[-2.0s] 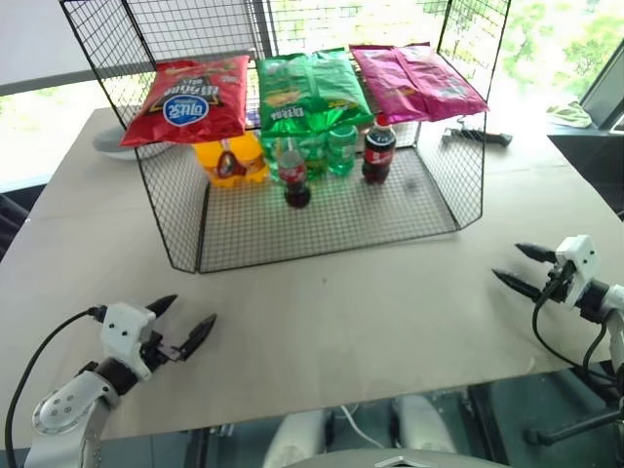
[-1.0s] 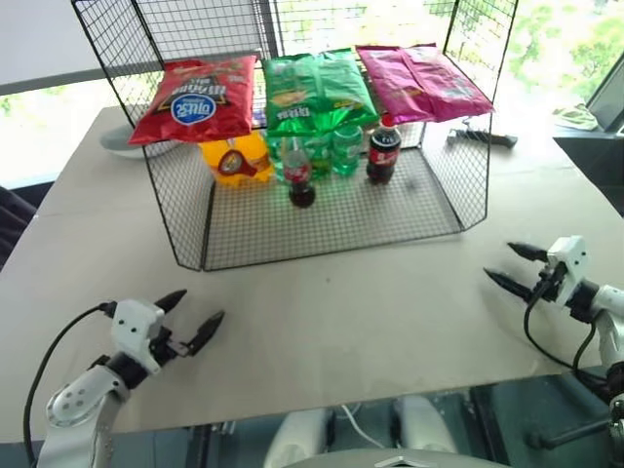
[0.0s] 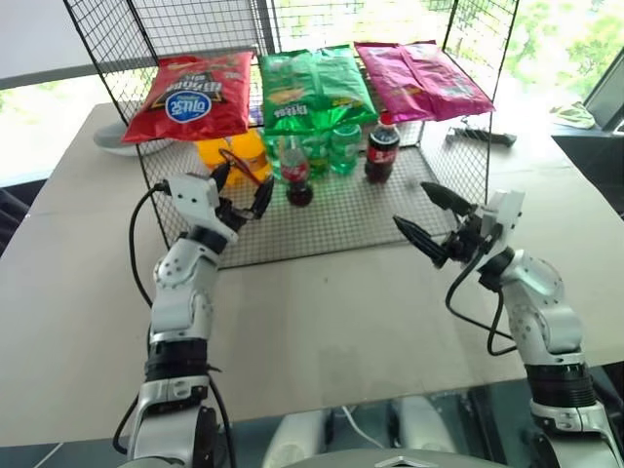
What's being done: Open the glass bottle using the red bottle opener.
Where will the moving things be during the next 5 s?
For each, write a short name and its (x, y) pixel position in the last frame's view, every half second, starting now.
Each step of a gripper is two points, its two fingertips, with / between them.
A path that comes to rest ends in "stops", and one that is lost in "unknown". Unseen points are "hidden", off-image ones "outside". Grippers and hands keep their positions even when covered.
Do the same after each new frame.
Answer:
red bottle opener: (239, 166) (236, 168) (234, 168) (232, 170) (239, 170) (245, 168) (266, 179) (318, 211) (346, 232) (349, 234) (369, 231)
left gripper: (229, 162)/(272, 175) (224, 163)/(267, 175) (215, 164)/(260, 175) (215, 164)/(254, 174) (229, 164)/(241, 165) (233, 161)/(238, 160) (252, 170)/(257, 169) (309, 200)/(314, 200) (342, 218)/(346, 220) (347, 220)/(351, 222) (332, 211)/(343, 215)
right gripper: (420, 182)/(393, 216) (416, 187)/(391, 224) (409, 192)/(387, 231) (405, 195)/(384, 236) (405, 195)/(382, 237) (403, 196)/(381, 238) (389, 207)/(368, 246) (358, 238)/(341, 270) (342, 261)/(332, 284) (345, 263)/(342, 270) (364, 257)/(362, 263)

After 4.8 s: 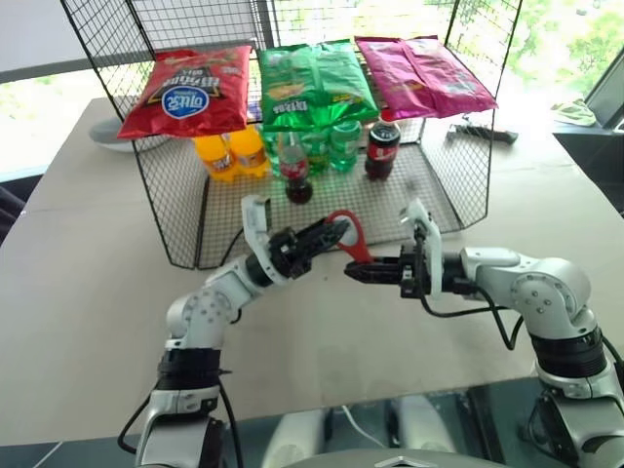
red bottle opener: (350, 237) (398, 221) (405, 202) (411, 192) (423, 178) (435, 171) (446, 165) (449, 164) (446, 170) (444, 175) (444, 177)
glass cola bottle: (294, 171) (295, 171) (296, 171) (299, 170) (306, 173) (317, 186) (327, 199) (332, 199) (332, 193) (334, 218) (335, 234)
red bottle cap: (291, 137) (292, 137) (292, 137) (295, 136) (301, 138) (311, 147) (321, 156) (324, 154) (322, 148) (326, 174) (331, 193)
left gripper: (344, 219)/(350, 222) (315, 199)/(331, 205) (291, 159)/(324, 172) (286, 145)/(320, 158) (295, 153)/(327, 160) (307, 167)/(340, 178) (318, 181)/(353, 196) (322, 181)/(358, 199) (321, 176)/(360, 193) (324, 199)/(363, 219) (324, 210)/(366, 237)
right gripper: (346, 264)/(344, 271) (391, 246)/(388, 251) (395, 226)/(392, 230) (399, 215)/(396, 219) (409, 202)/(406, 206) (421, 194)/(417, 198) (432, 186)/(428, 189) (436, 184)/(431, 188) (435, 190)/(430, 194) (433, 194)/(428, 198) (433, 196)/(428, 200)

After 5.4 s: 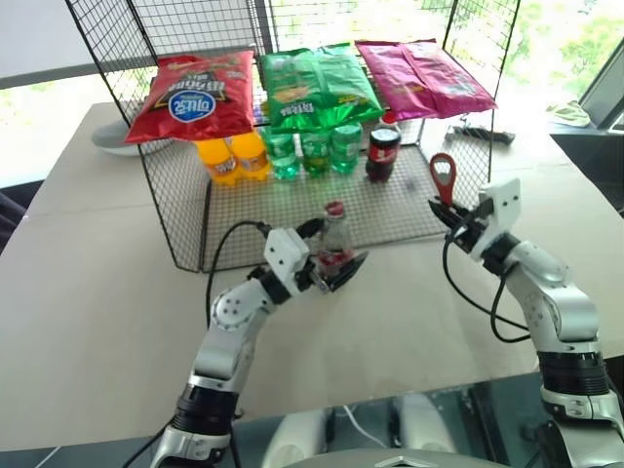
red bottle opener: (444, 178) (440, 182) (429, 189) (406, 197) (368, 205) (352, 210) (353, 207) (357, 204) (354, 202) (351, 195) (357, 183)
red bottle cap: (334, 208) (334, 207) (336, 208) (339, 208) (339, 207) (338, 207) (340, 206) (344, 204) (327, 254) hidden hidden
left gripper: (325, 219)/(368, 252) (329, 195)/(366, 232) (332, 202)/(366, 233) (332, 207)/(359, 226) (332, 207)/(358, 225) (331, 207)/(357, 224) (332, 207)/(358, 224) (334, 207)/(361, 224) (334, 207)/(361, 224) (331, 207)/(357, 224) (326, 207)/(361, 235)
right gripper: (433, 198)/(428, 201) (430, 200)/(425, 203) (422, 206)/(417, 209) (404, 207)/(401, 215) (374, 201)/(375, 217) (360, 198)/(363, 219) (362, 191)/(363, 207) (366, 180)/(364, 191) (363, 176)/(361, 187) (361, 168)/(358, 178) (365, 160)/(362, 170)

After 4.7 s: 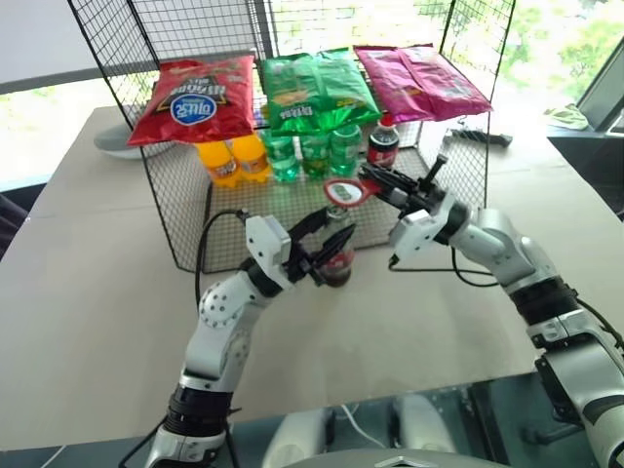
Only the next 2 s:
red bottle opener: (351, 191) (362, 177) (387, 181) (397, 215) (407, 250)
left gripper: (330, 207)/(355, 224) (324, 207)/(366, 243) (318, 218)/(350, 255) (283, 246)/(318, 279) (249, 273)/(285, 302)
right gripper: (362, 164)/(359, 175) (368, 158)/(365, 167) (395, 183)/(386, 191) (421, 219)/(406, 236) (447, 255)/(426, 281)

